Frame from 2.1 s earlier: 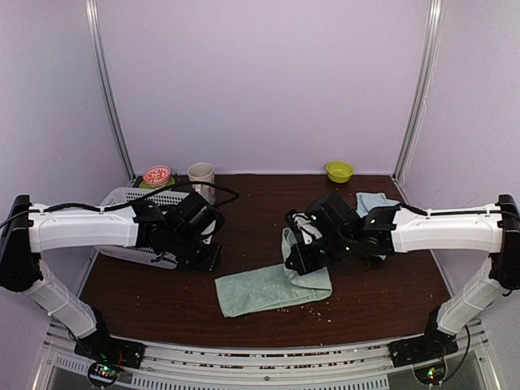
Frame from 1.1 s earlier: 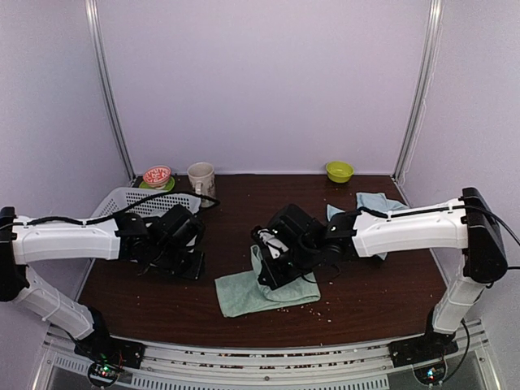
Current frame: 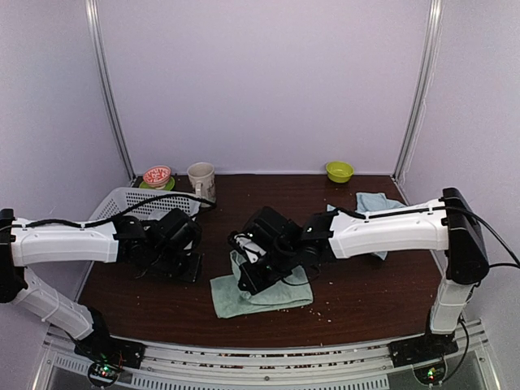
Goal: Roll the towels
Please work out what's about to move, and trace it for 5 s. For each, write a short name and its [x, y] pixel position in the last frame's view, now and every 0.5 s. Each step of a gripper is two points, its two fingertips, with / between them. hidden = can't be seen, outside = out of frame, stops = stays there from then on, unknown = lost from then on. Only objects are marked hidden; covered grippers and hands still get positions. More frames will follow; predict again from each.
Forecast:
robot's left gripper: [195, 272]/[200, 273] [194, 274]/[198, 275] [194, 275]/[198, 275] [211, 269]/[214, 270] [238, 300]/[238, 300] [234, 308]/[234, 308] [233, 309]/[233, 309] [228, 309]/[231, 311] [234, 277]/[247, 282] [230, 283]/[237, 285] [226, 290]/[230, 291]
robot's right gripper: [241, 287]/[242, 287] [233, 293]/[234, 293] [220, 302]/[233, 295] [276, 274]/[291, 271] [289, 295]/[300, 293] [287, 280]/[298, 279] [285, 271]/[288, 271] [288, 266]/[296, 267] [289, 273]/[300, 273] [298, 283]/[312, 286] [300, 282]/[303, 284]

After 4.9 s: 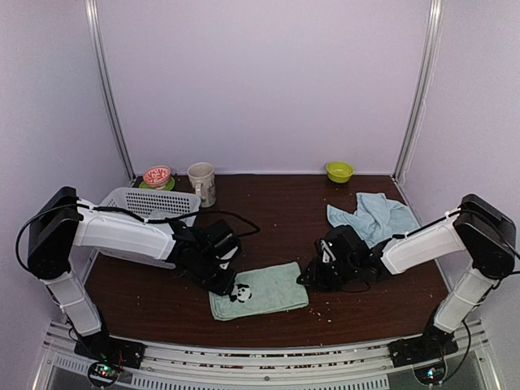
green panda towel: [259, 291] [287, 284] [301, 282] [301, 282] [299, 282] [296, 283] [293, 284] [291, 284] stops
robot's left gripper: [226, 290]/[230, 291] [242, 286]/[246, 287] [274, 261]/[278, 262] [267, 284]/[267, 284] [266, 285]/[266, 285] [266, 285]/[266, 285] [266, 285]/[266, 285] [259, 285]/[263, 286] [284, 251]/[286, 252] [295, 258]/[297, 258] [301, 264]/[303, 264]
robot's right gripper: [298, 281]/[304, 283] [330, 271]/[331, 271] [341, 273]/[342, 273] [339, 271]/[339, 271] [330, 267]/[330, 267] [320, 271]/[320, 271] [310, 277]/[310, 277] [299, 281]/[309, 282] stops

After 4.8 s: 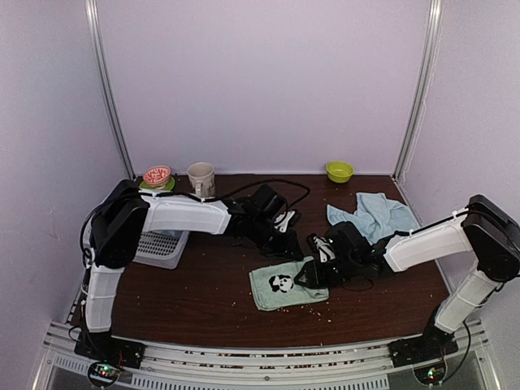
green panda towel: [288, 284] [288, 284] [288, 284] [288, 284] [285, 282] [285, 282] [285, 282] [291, 281] [303, 278] [308, 277] [308, 277]
robot's left gripper: [300, 259]/[303, 259] [304, 265]/[304, 265] [300, 265]/[300, 265] [300, 265]/[300, 265] [300, 265]/[300, 265] [299, 265]/[299, 265] [299, 265]/[299, 265] [287, 268]/[291, 267] [271, 267]/[277, 267] [272, 267]/[276, 267] [287, 262]/[290, 262]
robot's right gripper: [295, 282]/[306, 282] [295, 282]/[306, 282] [300, 283]/[313, 282] [318, 286]/[319, 286] [308, 301]/[311, 301] [316, 273]/[329, 276] [308, 277]/[316, 282] [314, 278]/[316, 279] [330, 268]/[332, 267] stops

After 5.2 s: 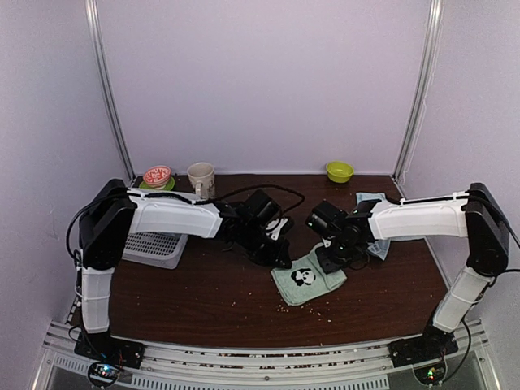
green panda towel: [309, 276] [307, 278] [304, 279] [301, 280] [298, 280] [296, 280] [296, 280] [296, 280] stops
robot's left gripper: [290, 267]/[291, 267] [288, 277]/[288, 277] [288, 277]/[288, 277] [287, 277]/[287, 277] [281, 258]/[281, 258] [299, 247]/[299, 247] [302, 257]/[302, 257] [296, 264]/[296, 264] [294, 264]/[294, 264] [290, 267]/[290, 267] [288, 269]/[288, 269]
robot's right gripper: [331, 264]/[332, 263] [325, 264]/[327, 263] [311, 270]/[317, 267] [301, 277]/[313, 273] [293, 283]/[308, 277] [290, 285]/[305, 278] [290, 285]/[305, 278] [297, 285]/[313, 277] [316, 276]/[321, 275] [320, 298]/[327, 294] [310, 269]/[325, 267]

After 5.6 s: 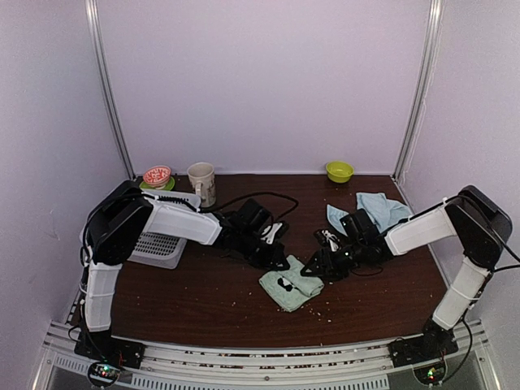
green panda towel: [291, 283] [290, 283] [294, 280] [298, 280] [296, 284] [291, 288] [288, 291] [288, 293] [286, 296] stops
robot's left gripper: [286, 269]/[286, 269] [286, 270]/[286, 270] [259, 281]/[269, 281] [250, 279]/[261, 280] [251, 279]/[262, 279] [259, 276]/[268, 275] [261, 282]/[264, 282] [267, 284]/[267, 284] [267, 284]/[267, 284] [256, 284]/[263, 285] [252, 274]/[260, 274]
robot's right gripper: [301, 273]/[312, 277] [305, 280]/[307, 280] [310, 276]/[312, 275] [311, 277]/[313, 275] [308, 280]/[310, 278] [301, 284]/[302, 283] [300, 285]/[302, 283] [296, 289]/[298, 287] [285, 300]/[291, 292] [279, 307]/[286, 297] [278, 308]/[285, 298]

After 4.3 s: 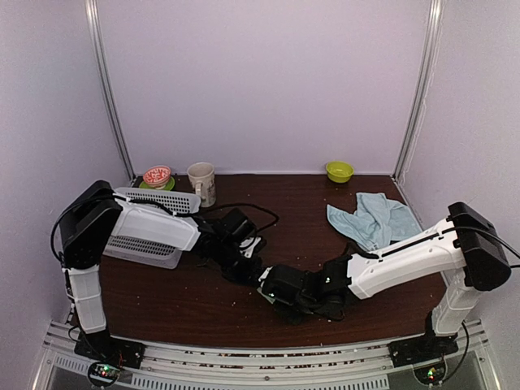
robot's left gripper: [261, 285]/[263, 285] [248, 280]/[257, 281] [263, 269]/[270, 269] [273, 273]/[278, 273] [274, 286]/[275, 286] [276, 288]/[277, 288] [277, 288]/[278, 287] [281, 284]/[282, 284] [283, 283]/[285, 283] [282, 282]/[287, 282] [272, 275]/[278, 275]
robot's right gripper: [280, 306]/[287, 296] [278, 307]/[286, 297] [277, 309]/[284, 298] [275, 312]/[283, 301] [274, 317]/[282, 302] [279, 308]/[292, 291] [288, 301]/[300, 290] [296, 298]/[305, 292] [295, 286]/[305, 279] [297, 299]/[302, 296] [296, 298]/[301, 295]

